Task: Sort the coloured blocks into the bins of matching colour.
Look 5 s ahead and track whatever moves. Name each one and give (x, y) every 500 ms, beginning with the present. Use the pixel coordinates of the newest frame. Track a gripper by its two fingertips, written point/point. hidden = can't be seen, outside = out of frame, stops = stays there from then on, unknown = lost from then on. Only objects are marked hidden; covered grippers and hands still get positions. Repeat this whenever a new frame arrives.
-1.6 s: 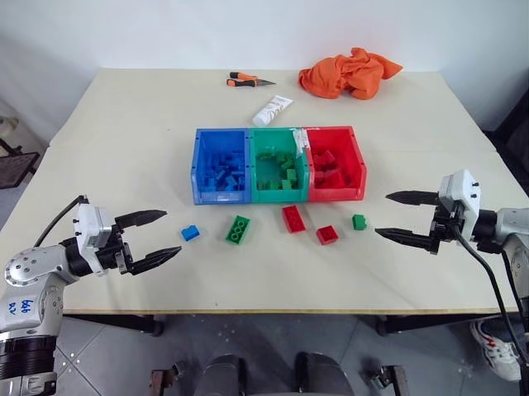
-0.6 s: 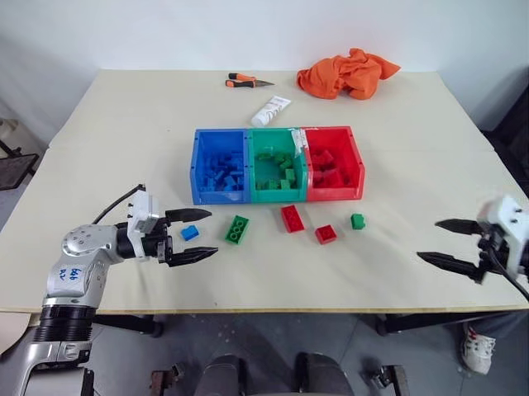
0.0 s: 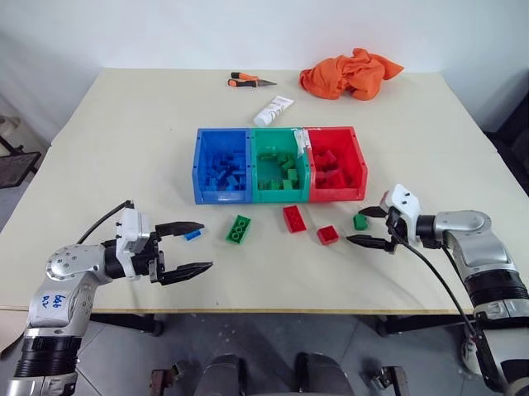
small green block: (360, 222) (327, 192) (294, 163) (270, 158) (264, 161) (264, 161) (264, 161) (260, 161) (257, 162) (262, 161) (263, 161)
small red block: (327, 235) (325, 235) (322, 234) (323, 235) (327, 235) (327, 235) (328, 229) (340, 171) (340, 146) (333, 165) (333, 166)
left gripper: (205, 226)/(213, 264) (206, 223)/(216, 261) (208, 220)/(218, 257) (210, 220)/(221, 257) (213, 217)/(222, 252) (215, 214)/(223, 250) (209, 219)/(220, 256) (213, 218)/(224, 254) (216, 217)/(227, 252) (214, 219)/(225, 253) (202, 219)/(212, 253)
right gripper: (357, 212)/(345, 238) (327, 182)/(313, 204) (296, 153)/(281, 170) (312, 167)/(295, 191) (378, 232)/(368, 265) (340, 216)/(326, 244) (320, 220)/(315, 236) (332, 163)/(324, 176) (341, 127)/(325, 147) (360, 180)/(344, 209) (363, 211)/(347, 240)

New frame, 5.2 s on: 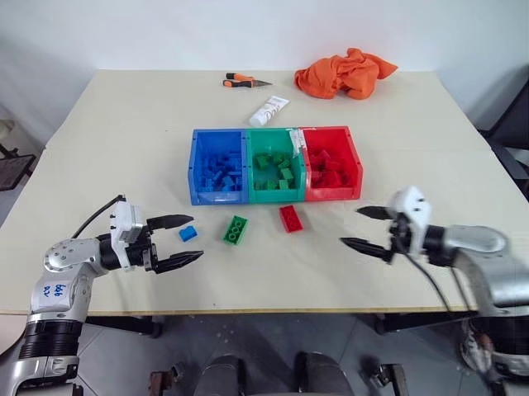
long red block: (291, 219) (289, 215) (285, 217) (313, 180) (315, 157) (315, 155) (317, 156) (317, 158) (320, 158) stops
long green block: (236, 230) (237, 229) (234, 230) (233, 231) (232, 231) (234, 230) (236, 230) (238, 229) (258, 208) (279, 187) (278, 168)
left gripper: (194, 219)/(204, 252) (194, 224)/(207, 259) (196, 222)/(209, 256) (201, 220)/(214, 254) (204, 217)/(217, 251) (210, 217)/(225, 247) (215, 218)/(234, 243) (226, 223)/(250, 243) (247, 204)/(268, 221) (267, 184)/(286, 199) (268, 153)/(297, 170)
right gripper: (356, 210)/(339, 239) (299, 205)/(284, 230) (290, 210)/(277, 226) (325, 171)/(307, 183) (339, 144)/(317, 165) (343, 154)/(326, 182) (346, 173)/(336, 206) (350, 190)/(345, 226) (355, 188)/(347, 225) (360, 187)/(350, 223) (369, 190)/(355, 224)

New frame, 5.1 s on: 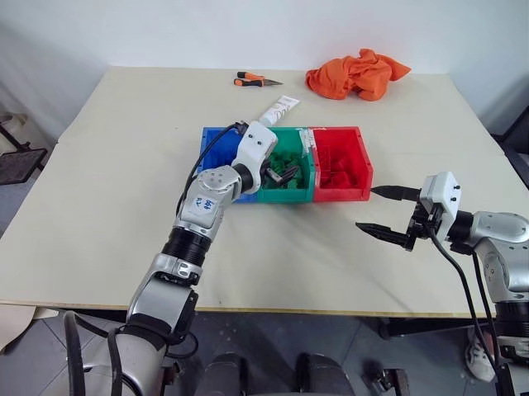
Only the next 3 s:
long green block: (275, 168) (264, 170) stops
small blue block: hidden (191, 233) (191, 233) (191, 233) (194, 216) (202, 174) (215, 165)
left gripper: (266, 150)/(298, 167) (214, 212)/(234, 240) (131, 238)/(154, 266) (166, 223)/(184, 247) (191, 200)/(205, 220) (206, 161)/(220, 179) (219, 145)/(237, 165)
right gripper: (370, 190)/(355, 224) (360, 181)/(345, 216) (348, 180)/(340, 214) (349, 184)/(340, 218) (353, 185)/(342, 219) (360, 182)/(346, 217) (363, 181)/(348, 216)

